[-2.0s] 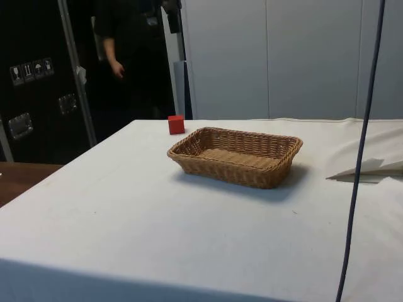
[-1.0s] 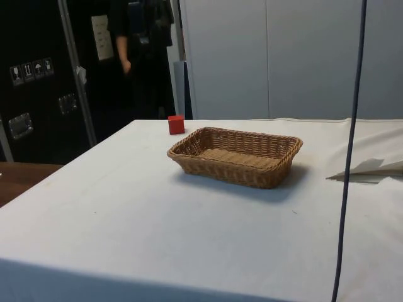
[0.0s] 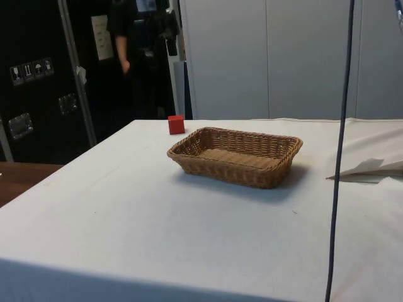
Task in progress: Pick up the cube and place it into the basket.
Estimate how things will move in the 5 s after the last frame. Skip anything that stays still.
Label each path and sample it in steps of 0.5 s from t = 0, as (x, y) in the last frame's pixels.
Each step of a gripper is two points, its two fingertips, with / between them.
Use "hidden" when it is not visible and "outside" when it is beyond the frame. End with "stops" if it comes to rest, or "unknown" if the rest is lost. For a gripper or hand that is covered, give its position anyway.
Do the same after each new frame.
black two-finger gripper: (152, 68)/(173, 55) (153, 74)/(174, 59) (152, 78)/(175, 64) (150, 83)/(175, 68) (149, 88)/(174, 72) (150, 92)/(176, 76) (153, 97)/(179, 81) (156, 102)/(182, 87) (159, 107)/(184, 92) (160, 112)/(185, 99) (161, 117)/(187, 105)

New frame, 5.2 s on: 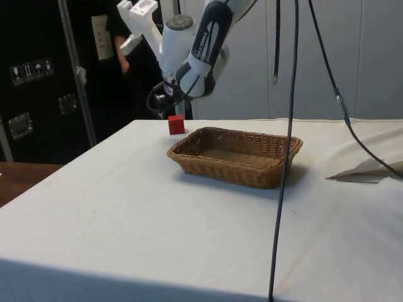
red cube: (176, 125) (176, 125) (176, 125) (177, 125) (176, 123) (175, 114) (178, 101) (181, 93) (185, 88) (190, 86) (194, 84)
black two-finger gripper: (162, 119)/(187, 108) (161, 124)/(187, 114) (162, 128)/(188, 119) (165, 130)/(188, 122) (167, 128)/(184, 121) (167, 119)/(183, 112) (169, 106)/(186, 99) (172, 97)/(189, 90) (176, 93)/(193, 85) (180, 91)/(198, 81) (184, 88)/(202, 77)

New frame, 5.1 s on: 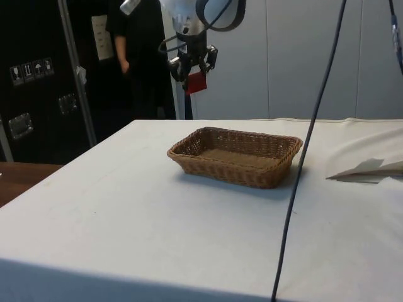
red cube: (195, 83) (206, 86) (215, 91) (222, 102) (226, 113) (226, 129) (227, 143) (230, 154) stops
black two-finger gripper: (185, 88)/(203, 77) (196, 92)/(214, 79) (205, 98)/(223, 84) (211, 109)/(230, 94) (215, 121)/(234, 105) (215, 136)/(235, 121) (214, 150)/(237, 135) (210, 152)/(241, 139) (206, 136)/(237, 124) (199, 114)/(232, 102) (190, 91)/(224, 81)

